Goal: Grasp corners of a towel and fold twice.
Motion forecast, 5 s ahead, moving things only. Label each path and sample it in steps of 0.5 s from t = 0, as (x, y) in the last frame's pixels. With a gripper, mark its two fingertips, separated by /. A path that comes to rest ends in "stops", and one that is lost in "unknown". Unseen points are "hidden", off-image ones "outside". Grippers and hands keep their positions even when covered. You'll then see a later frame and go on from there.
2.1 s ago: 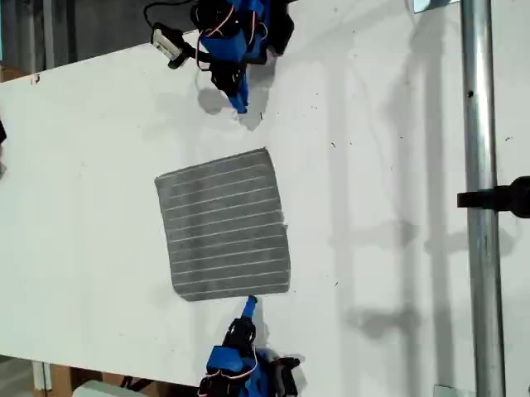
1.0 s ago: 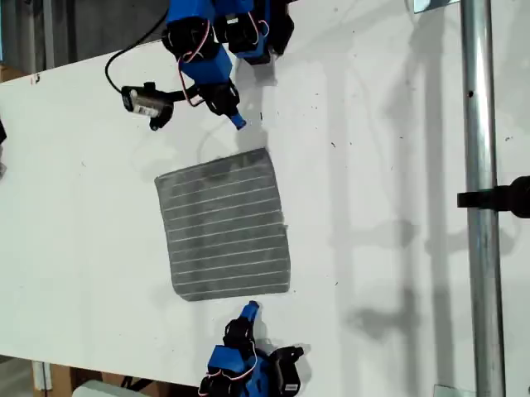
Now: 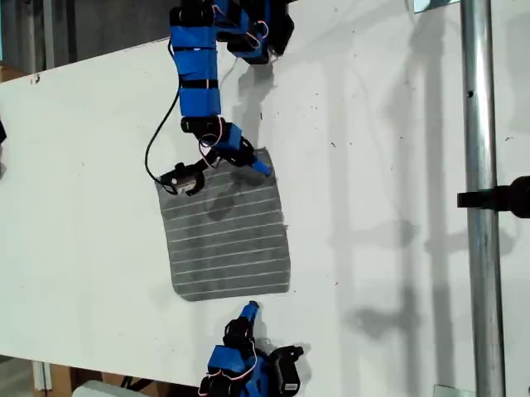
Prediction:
robot's left gripper: (254, 304)/(254, 304) (254, 304)/(254, 304) (255, 304)/(255, 304) (255, 304)/(255, 304) (253, 304)/(253, 304) (226, 292)/(226, 292) (231, 276)/(244, 265) (256, 279)/(269, 269) (271, 278)/(283, 267) (266, 278)/(266, 278) (267, 275)/(267, 275)
robot's right gripper: (250, 159)/(235, 144) (256, 154)/(241, 140) (245, 154)/(231, 140) (251, 157)/(241, 148) (252, 160)/(251, 160) (252, 166)/(252, 166) (253, 167)/(253, 166) (253, 167)/(253, 166) (253, 167)/(253, 166) (253, 167)/(253, 167) (272, 165)/(271, 165)

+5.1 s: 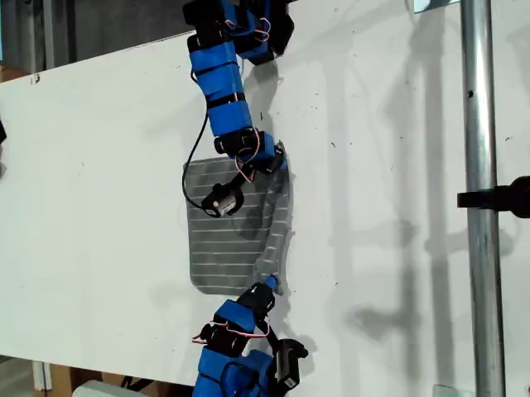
gray striped towel: (238, 224) (226, 225) (207, 226) (195, 226) (201, 226) (202, 225) (202, 225) (202, 226) (202, 229) (204, 220) (211, 189)
robot's left gripper: (271, 277)/(271, 277) (240, 272)/(240, 272) (184, 276)/(184, 276) (181, 274)/(181, 274) (206, 278)/(206, 275) (188, 298)/(191, 281) (214, 303)/(218, 297) (226, 297)/(228, 293) stops
robot's right gripper: (281, 165)/(281, 165) (245, 171)/(245, 171) (182, 177)/(182, 177) (179, 178)/(179, 178) (208, 175)/(207, 173) (192, 149)/(187, 129) (195, 121)/(197, 98) (197, 158)/(200, 137) (191, 177)/(194, 161) (201, 171)/(201, 170) (201, 119)/(201, 118)

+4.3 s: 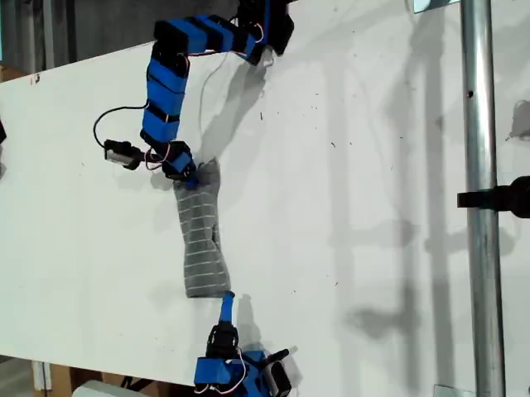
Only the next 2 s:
gray striped towel: (201, 231) (209, 199) (216, 173) (219, 185) (223, 196)
robot's right gripper: (197, 176)/(197, 174) (212, 130)/(212, 130) (190, 152)/(190, 151) (196, 194)/(196, 190) (166, 195)/(167, 190)

